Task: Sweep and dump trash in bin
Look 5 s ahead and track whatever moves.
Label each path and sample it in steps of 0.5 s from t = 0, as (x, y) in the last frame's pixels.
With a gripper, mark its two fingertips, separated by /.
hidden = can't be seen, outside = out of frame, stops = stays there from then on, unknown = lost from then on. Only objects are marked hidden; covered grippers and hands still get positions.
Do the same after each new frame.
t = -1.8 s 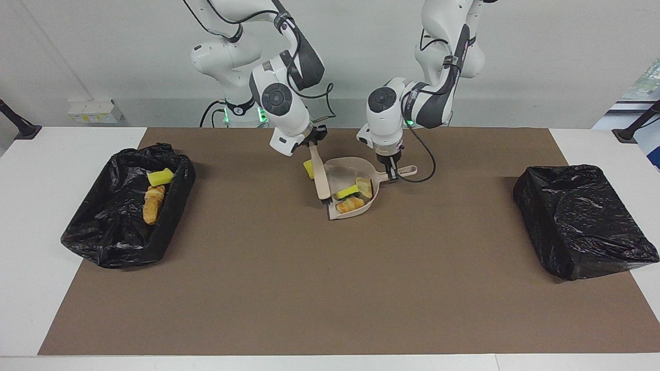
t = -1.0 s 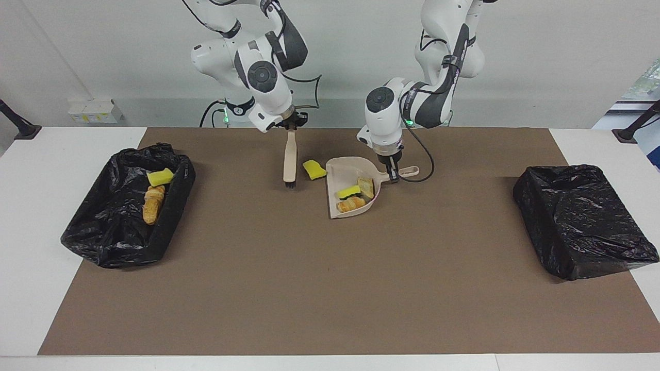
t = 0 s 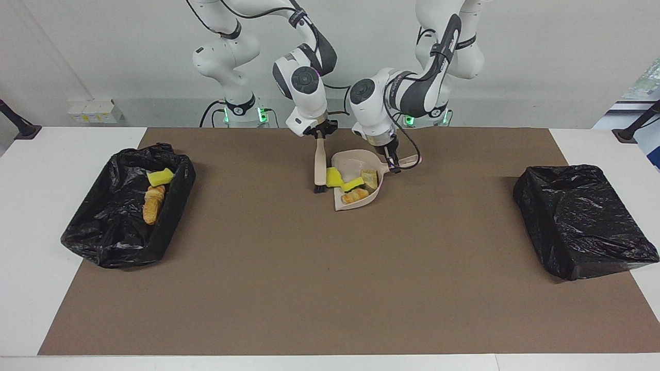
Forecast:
beige hand brush: (320, 163) (332, 163) (331, 164) (329, 165) (314, 169) (300, 170) (313, 160) (336, 152) (343, 153) stops
beige dustpan: (361, 177) (367, 183) (370, 186) (371, 188) (373, 187) (402, 185) (464, 183) (542, 182) (595, 183) (623, 191) (633, 190)
yellow sponge chunk: (334, 177) (351, 178) (353, 182) (354, 183) (356, 183) (383, 180) (442, 177) (521, 175) (573, 175) (600, 184) (590, 192)
yellow and green sponge: (353, 184) (360, 189) (362, 193) (363, 195) (365, 195) (393, 193) (457, 190) (541, 189) (593, 188) (622, 196) (608, 212)
golden croissant: (355, 196) (361, 202) (364, 206) (365, 207) (366, 207) (395, 206) (462, 205) (550, 204) (607, 205) (639, 213) (640, 216)
pale bread piece: (369, 180) (376, 185) (379, 189) (379, 191) (381, 191) (410, 191) (474, 189) (556, 186) (612, 183) (640, 188) (626, 191)
robot's left gripper: (395, 165)/(397, 172) (401, 171)/(403, 178) (405, 179)/(407, 186) (407, 180)/(408, 188) (407, 181)/(408, 188) (431, 183)/(432, 191) (505, 177)/(509, 185) (590, 168)/(598, 176) (647, 160)/(656, 168) outside outside
robot's right gripper: (317, 137)/(324, 137) (321, 140)/(327, 137) (319, 141)/(326, 139) (319, 142)/(325, 140) (307, 147)/(314, 145) (286, 145)/(293, 144) (308, 135)/(315, 134) (332, 130)/(339, 129) (339, 133)/(345, 133) (331, 132)/(348, 131) (293, 142)/(322, 137)

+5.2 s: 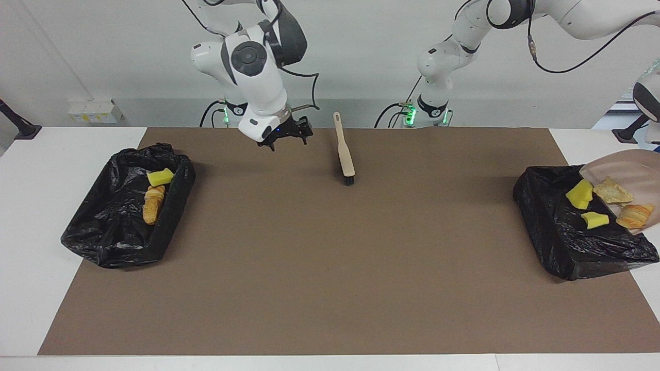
beige dustpan: (634, 188) (640, 177) (614, 177) (540, 193) (447, 209) (386, 219) (358, 238) (354, 251) stops
yellow and green sponge: (595, 220) (585, 226) stops
golden croissant: (635, 215) (609, 221) (601, 223) stops
pale bread piece: (613, 192) (591, 201) hidden hidden (585, 203) stops
robot's left gripper: outside outside outside (580, 166)/(587, 175) (470, 175)/(478, 182) (400, 180)/(409, 183) (350, 201)/(360, 202) (348, 214)/(358, 215) (343, 210)/(371, 211) (411, 204)/(443, 202) (473, 174)/(506, 176)
robot's right gripper: (276, 148)/(305, 142) (214, 156)/(247, 148) (161, 152)/(197, 149) (139, 151)/(175, 150) (135, 150)/(172, 149) (137, 149)/(173, 150) (142, 144)/(178, 145) (158, 135)/(195, 135) stops

